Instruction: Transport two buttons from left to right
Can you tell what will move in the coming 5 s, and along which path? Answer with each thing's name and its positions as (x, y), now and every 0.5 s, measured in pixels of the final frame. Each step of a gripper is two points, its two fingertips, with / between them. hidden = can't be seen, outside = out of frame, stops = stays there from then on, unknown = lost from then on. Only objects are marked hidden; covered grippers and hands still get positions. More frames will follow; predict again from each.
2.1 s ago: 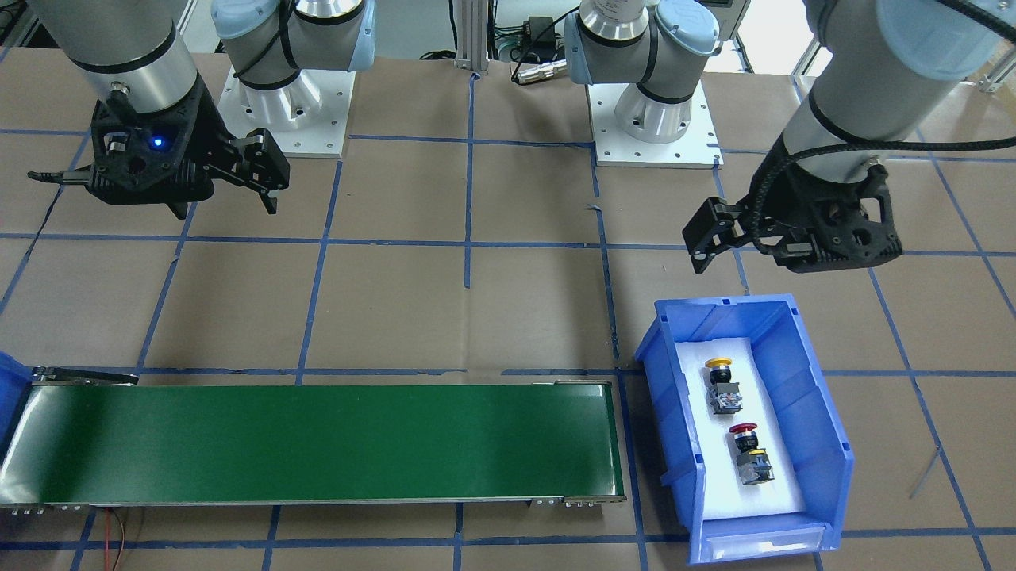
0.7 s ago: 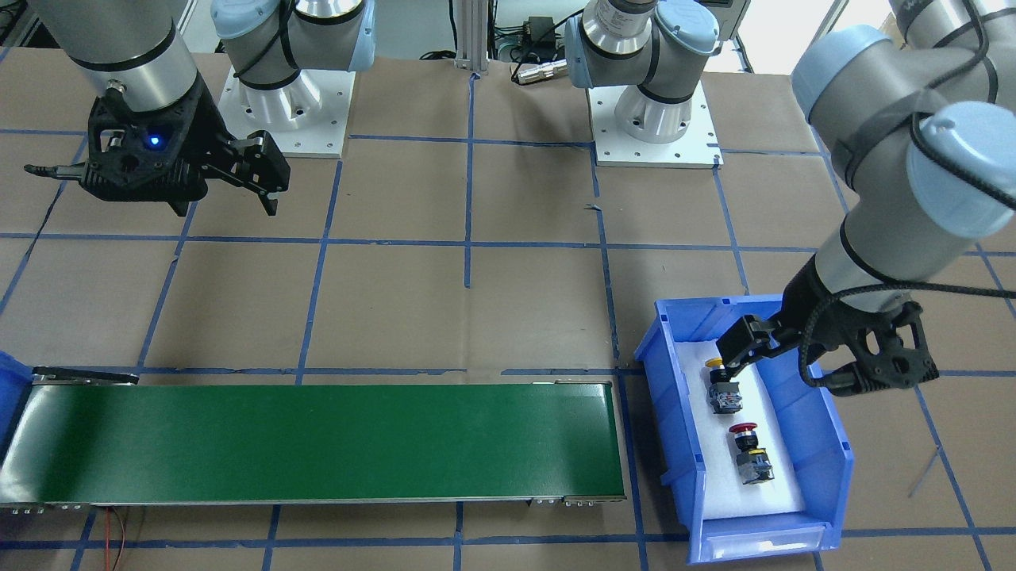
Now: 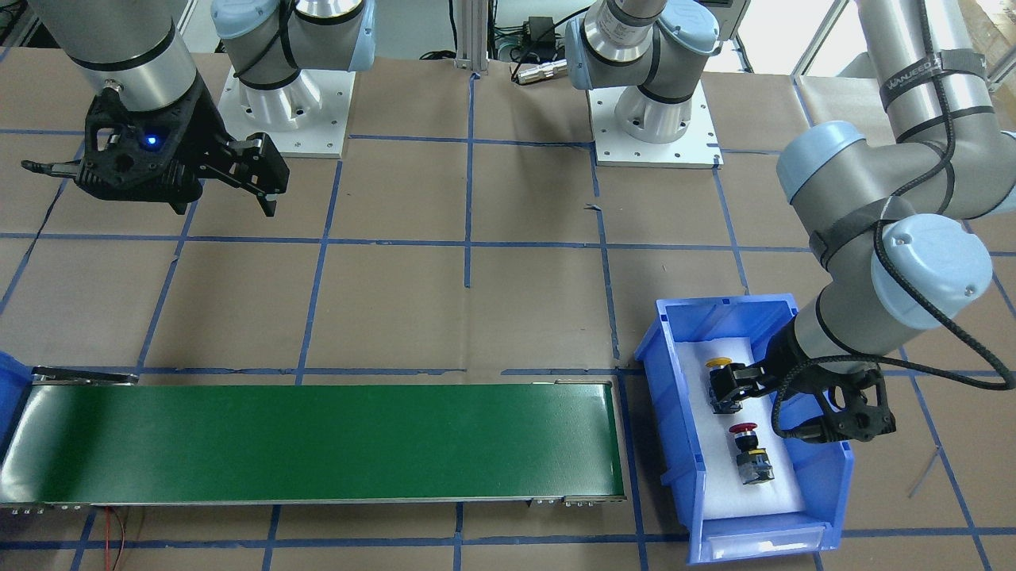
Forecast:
yellow-capped push button: (724, 385) (724, 385) (724, 385) (724, 385) (729, 386) (738, 387) (746, 389) (695, 400) (644, 412) (596, 421) (571, 414)
robot's left gripper: (781, 393)/(721, 402) (758, 375)/(713, 382) (757, 364)/(713, 371) (749, 366)/(707, 372) (741, 374)/(700, 378) (733, 382)/(708, 384) (757, 384)/(732, 386) (803, 357)/(774, 361) (716, 390)/(686, 397) (606, 409)/(577, 417) (576, 403)/(548, 412)

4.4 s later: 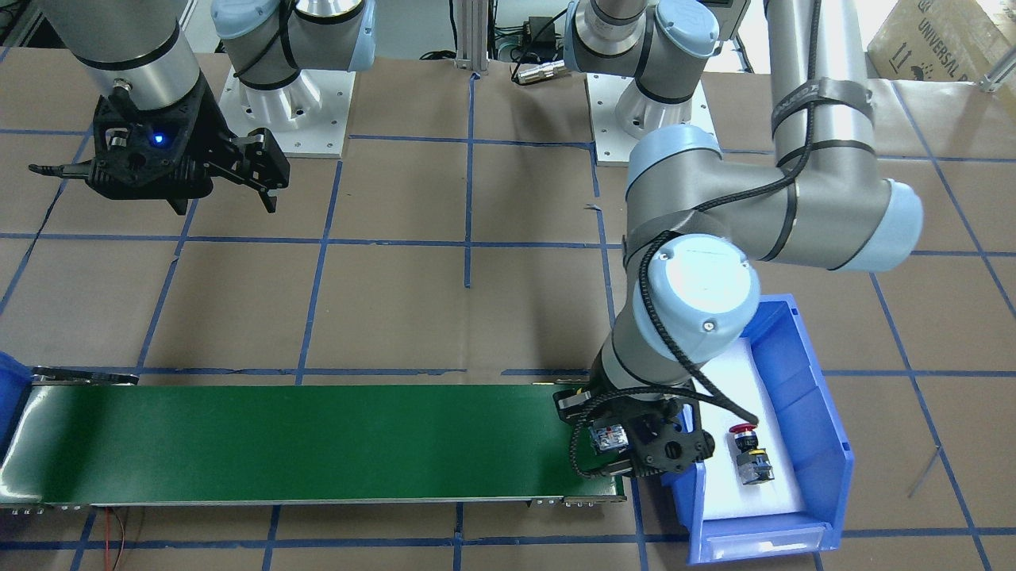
yellow-capped push button: (600, 422) (575, 415) (549, 408) (542, 407) (534, 406) (525, 406) (517, 406) (508, 406) (500, 406) (491, 406) (483, 406)
robot's left gripper: (617, 410)/(588, 417) (577, 403)/(549, 412) (580, 407)/(546, 418) (639, 416)/(583, 433) (808, 432)/(741, 443) (822, 452)/(760, 457) (792, 457)/(739, 461) (776, 457)/(729, 460) (770, 461)/(728, 465) (763, 466)/(736, 468) (780, 455)/(757, 457)
robot's right gripper: (272, 207)/(190, 209) (272, 208)/(190, 210) (271, 208)/(190, 210) (269, 209)/(187, 212) (267, 216)/(186, 218) (261, 238)/(178, 240) (261, 248)/(178, 251) (258, 254)/(174, 256) (264, 262)/(181, 265) (300, 281)/(219, 288) (326, 322)/(248, 322)

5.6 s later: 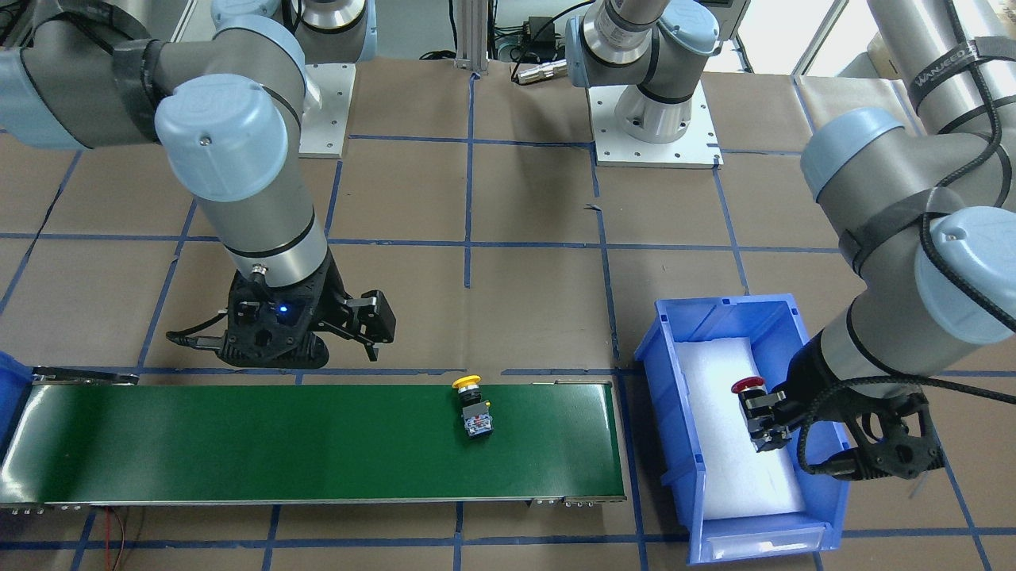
yellow-capped push button: (473, 406) (463, 406) hidden hidden hidden hidden hidden hidden (249, 409) hidden hidden
red-capped push button: (759, 412) (702, 415) (659, 421) (626, 430) (594, 438) (573, 444) (562, 446) (553, 446) (543, 446) (533, 446) (523, 446)
robot's left gripper: (777, 426)/(752, 430) (719, 426)/(694, 432) (667, 435)/(643, 442) (626, 445)/(603, 451) (605, 446)/(581, 452) (635, 436)/(571, 456) (718, 431)/(649, 449) (816, 398)/(737, 406) (825, 336)/(741, 341) (801, 316)/(715, 317) (771, 314)/(688, 313)
robot's right gripper: (373, 354)/(297, 353) (412, 380)/(337, 376) (457, 419)/(385, 414) (469, 440)/(400, 437) (467, 441)/(399, 439) (455, 434)/(389, 435) (440, 432)/(399, 433) (390, 443)/(359, 444) (201, 438)/(163, 440) (3, 393)/outside outside

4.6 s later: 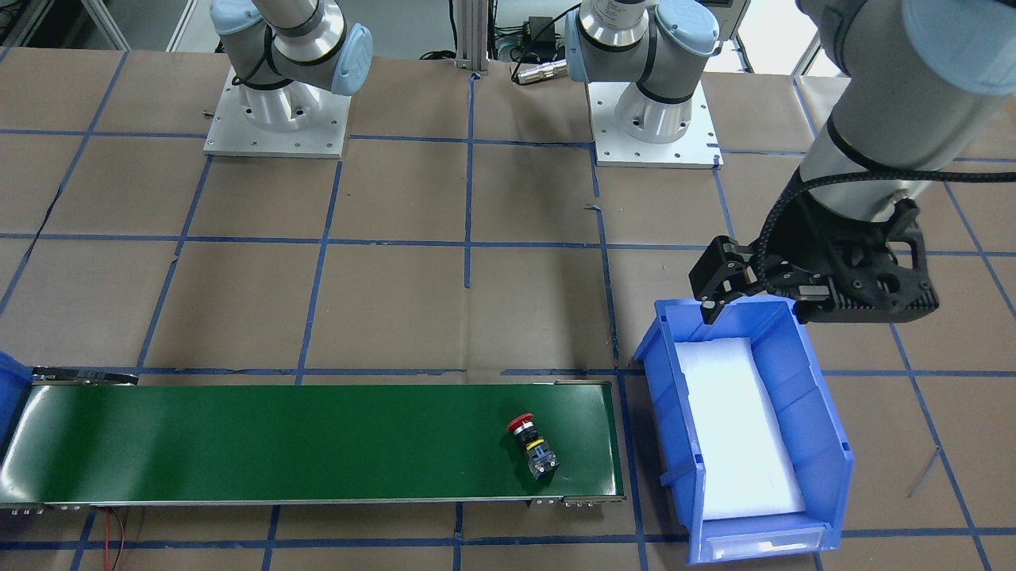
red-capped push button: (532, 446) (521, 446) (511, 446) (501, 446) (490, 446) (480, 446) (471, 446) (460, 446) (449, 446) (439, 446) (428, 447)
robot's left gripper: (794, 316)/(709, 317) (770, 313)/(687, 313) (769, 308)/(686, 308) (771, 303)/(687, 303) (773, 274)/(690, 274) (787, 268)/(703, 270) stops

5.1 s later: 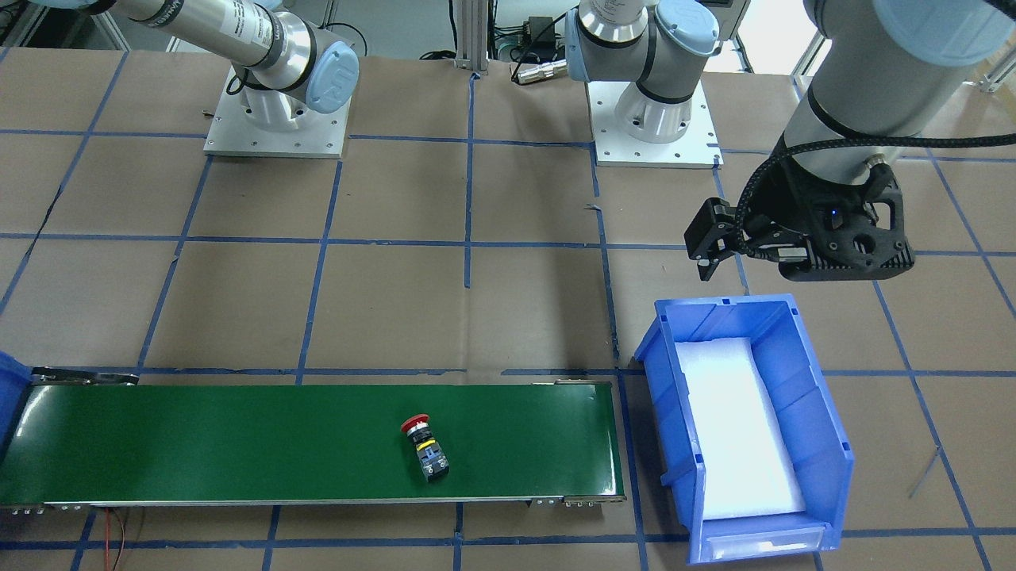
red-capped push button: (426, 447) (415, 447) (405, 447) (394, 447) (384, 447) (373, 447) (362, 447) (353, 447) (344, 448) (334, 448) (327, 449)
robot's right gripper: outside outside outside outside (130, 453)/(43, 475) (272, 472)/(197, 493) (349, 475)/(278, 489) (373, 463)/(303, 478) (376, 452)/(308, 467) (365, 455)/(315, 466) (309, 472)/(284, 479)

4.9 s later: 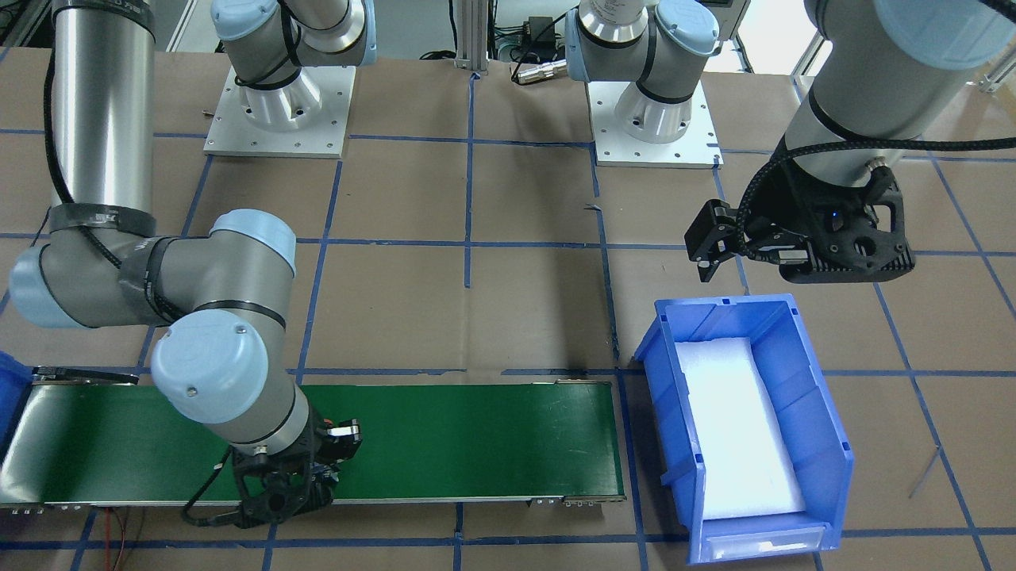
robot's right gripper: (336, 464)/(311, 471) (196, 499)/(167, 505) outside outside outside outside outside outside outside outside outside

